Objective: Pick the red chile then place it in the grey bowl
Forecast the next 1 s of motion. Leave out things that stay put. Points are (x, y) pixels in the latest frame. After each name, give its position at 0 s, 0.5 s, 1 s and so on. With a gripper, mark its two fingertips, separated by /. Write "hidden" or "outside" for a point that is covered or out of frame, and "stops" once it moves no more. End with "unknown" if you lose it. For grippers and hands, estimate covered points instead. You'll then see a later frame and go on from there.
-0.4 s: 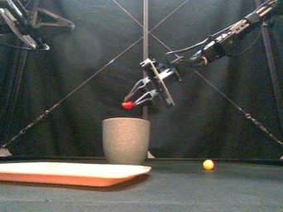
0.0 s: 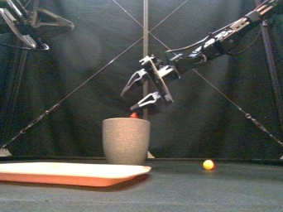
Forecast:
right gripper: (121, 96)/(131, 109) (151, 31)/(152, 48) (215, 20)/(216, 23)

